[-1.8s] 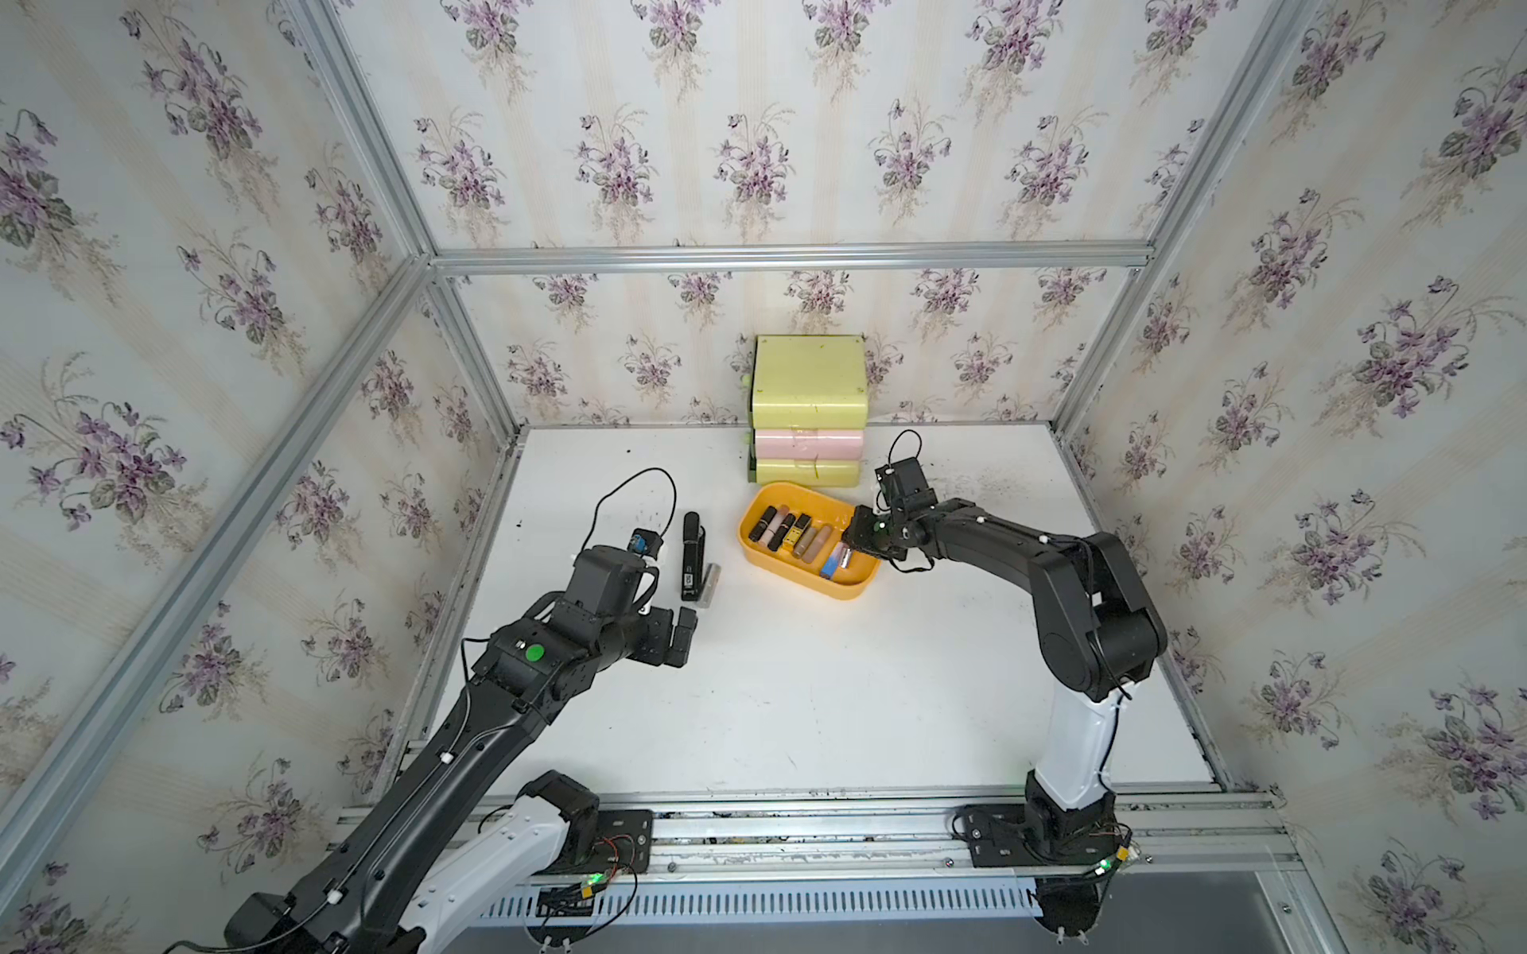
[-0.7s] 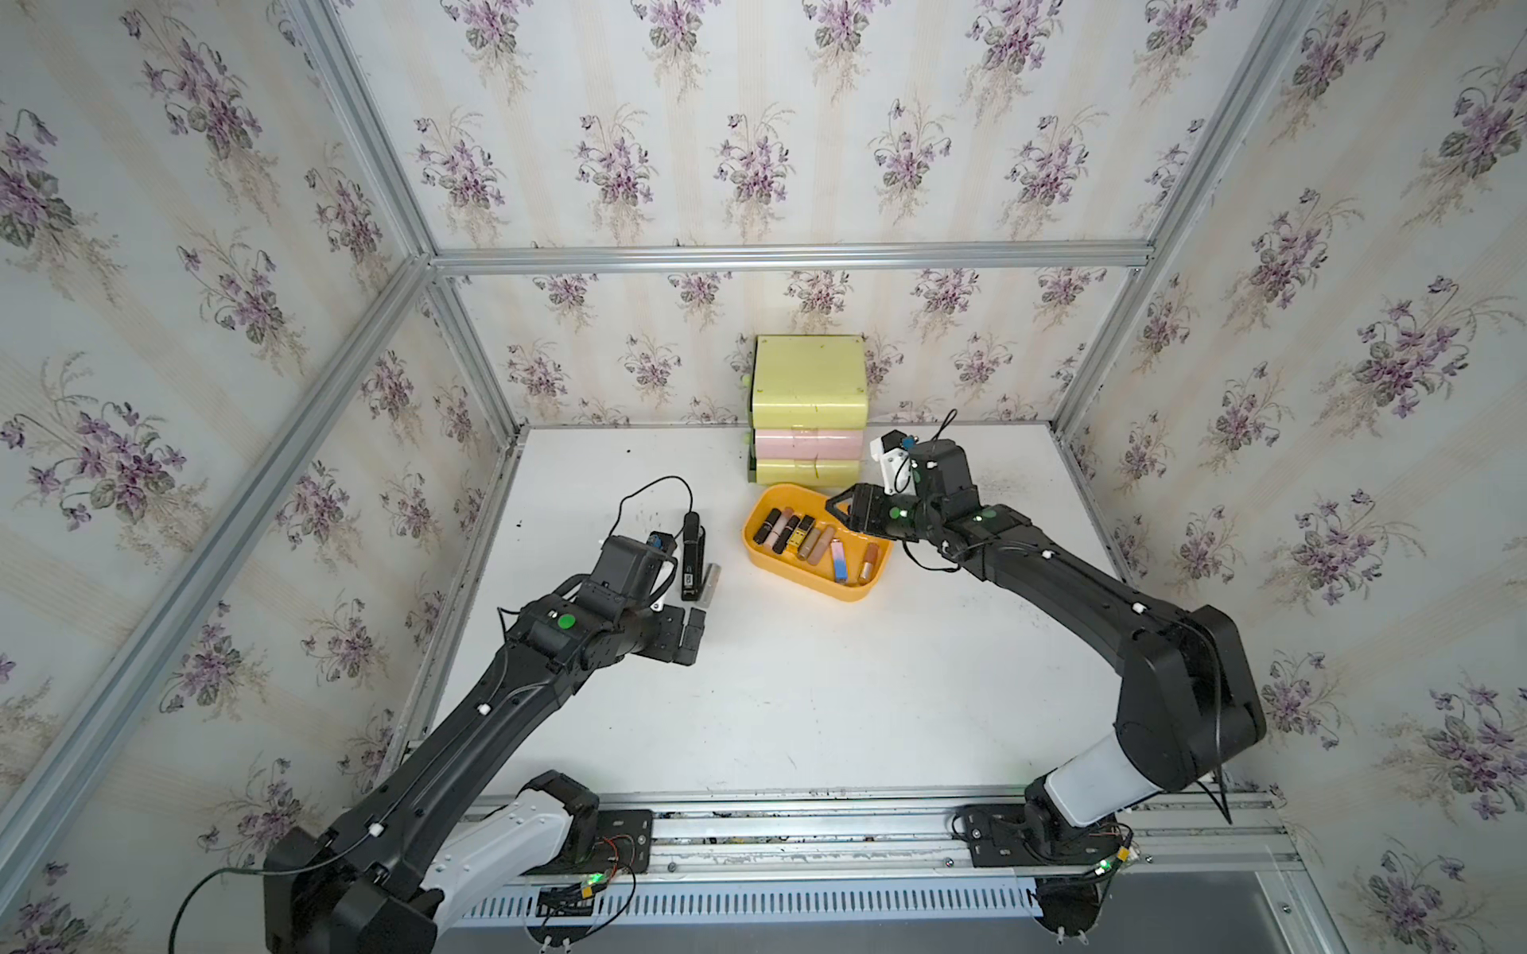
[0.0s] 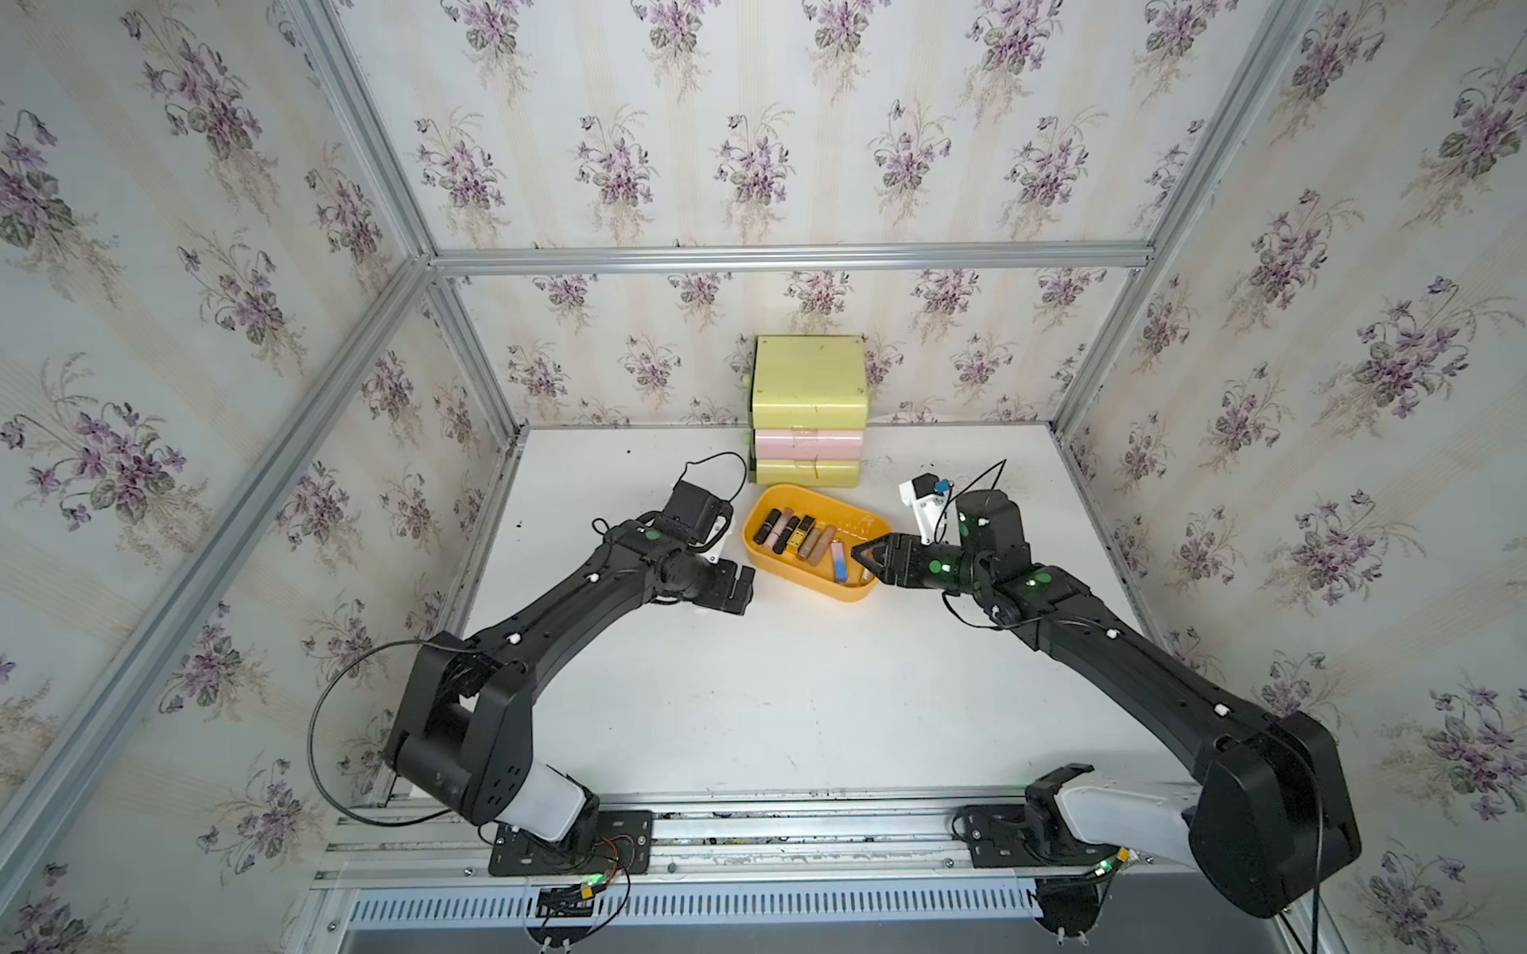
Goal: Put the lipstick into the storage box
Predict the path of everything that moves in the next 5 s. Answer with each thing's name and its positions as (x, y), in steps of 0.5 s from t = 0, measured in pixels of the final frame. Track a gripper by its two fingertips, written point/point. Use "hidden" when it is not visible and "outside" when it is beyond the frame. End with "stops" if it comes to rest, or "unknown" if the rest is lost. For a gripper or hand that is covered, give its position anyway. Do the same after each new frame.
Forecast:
silver lipstick tube: hidden hidden (709, 584) (709, 584) (709, 586) (713, 594) (717, 599) (731, 595) (767, 570) (795, 551) (807, 554)
robot's left gripper: (695, 584)/(750, 597) (713, 572)/(765, 587) (712, 562)/(763, 580) (708, 569)/(757, 587) (709, 587)/(749, 603) (714, 600)/(739, 609) (720, 602)/(731, 607) (727, 603)/(738, 605) (775, 568)/(783, 569) (800, 551)/(805, 552) (812, 556)/(817, 558)
robot's right gripper: (853, 551)/(873, 553) (859, 559)/(879, 561) (858, 562)/(878, 565) (860, 561)/(880, 564) (860, 564)/(879, 567) (859, 563)/(878, 566) (860, 561)/(878, 565) (861, 560)/(879, 563) (845, 555)/(856, 557) (823, 548)/(829, 545) (815, 538)/(822, 535)

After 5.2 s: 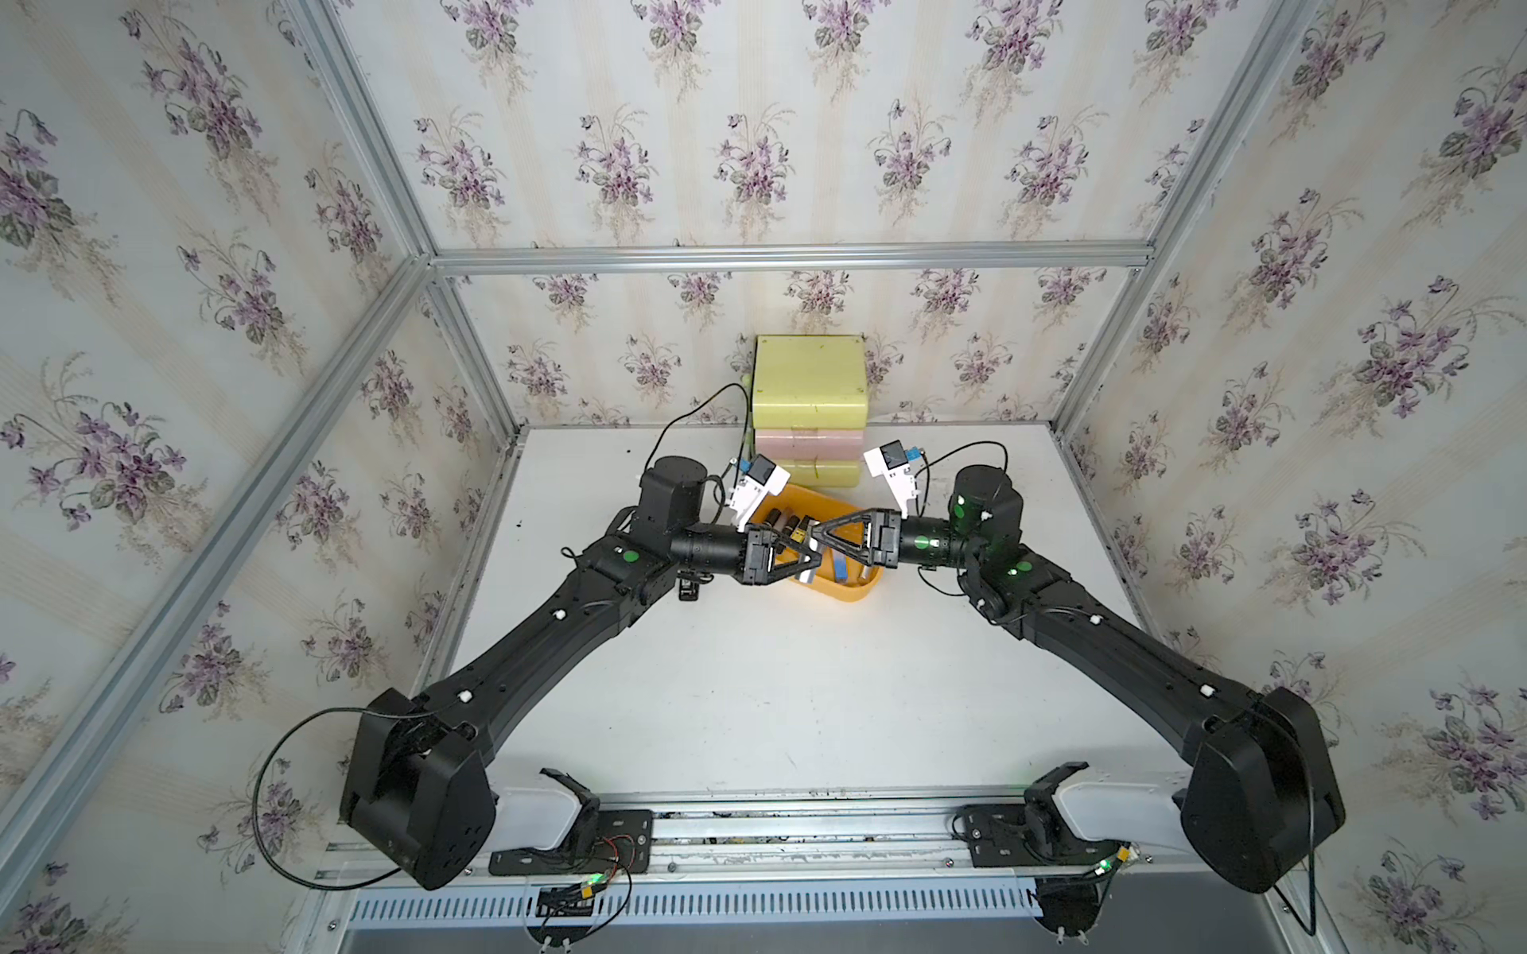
silver lipstick tube: (811, 558) (811, 558) (811, 558) (821, 551) (840, 539) (859, 544) (851, 550) (852, 559) (857, 566) stops
robot's left gripper: (815, 558)/(820, 560) (815, 559)/(820, 561) (800, 551)/(826, 562) (686, 527)/(741, 554) (601, 605)/(670, 615) (616, 624)/(681, 632) (619, 626)/(684, 633) (620, 626)/(685, 633) (623, 627)/(687, 633) (624, 625)/(688, 632) (638, 614)/(700, 619)
robot's right gripper: (813, 532)/(819, 530) (804, 531)/(807, 530) (805, 532)/(807, 532) (814, 528)/(822, 529) (834, 514)/(845, 516) (852, 520)/(863, 522) (845, 528)/(856, 530) (842, 537)/(855, 540) (844, 532)/(862, 537) (845, 510)/(864, 514) (858, 493)/(877, 495)

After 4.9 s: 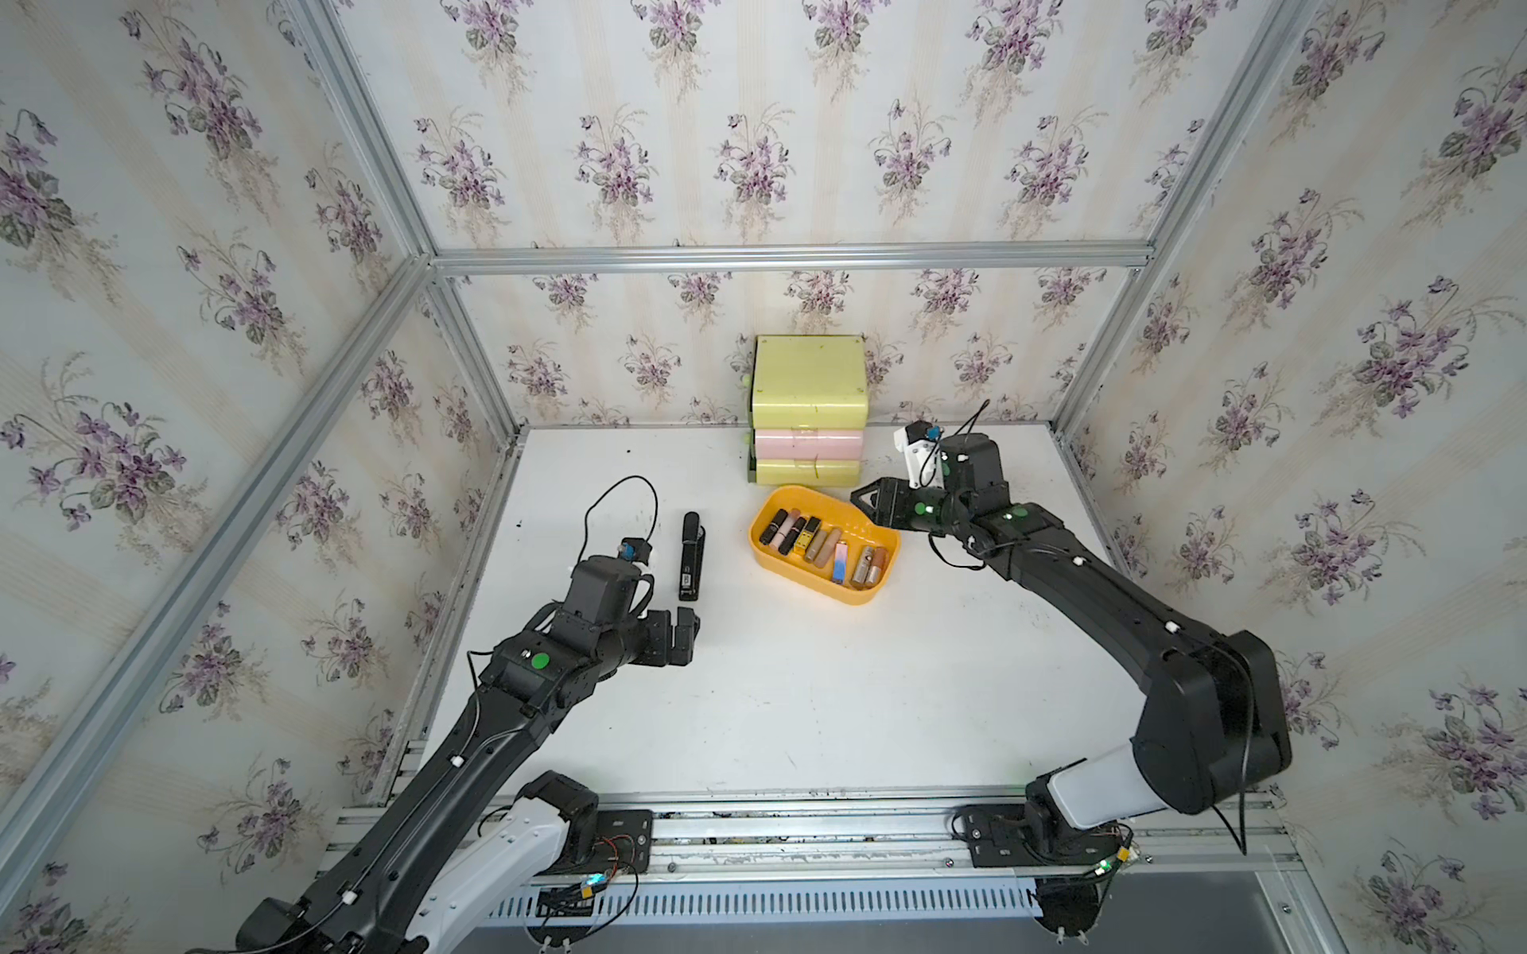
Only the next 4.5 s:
robot's left gripper: (635, 618)/(697, 623) (632, 599)/(696, 601) (606, 596)/(672, 595) (574, 603)/(643, 602) (559, 606)/(630, 602) (549, 609)/(619, 602) (552, 585)/(618, 580) (554, 561)/(617, 556) (567, 566)/(627, 564) (565, 554)/(625, 552)
robot's right gripper: (853, 496)/(872, 499) (902, 478)/(930, 478) (927, 490)/(961, 487) (950, 521)/(989, 520) (988, 544)/(1032, 549) (977, 555)/(1018, 559) (980, 540)/(1023, 544) stops

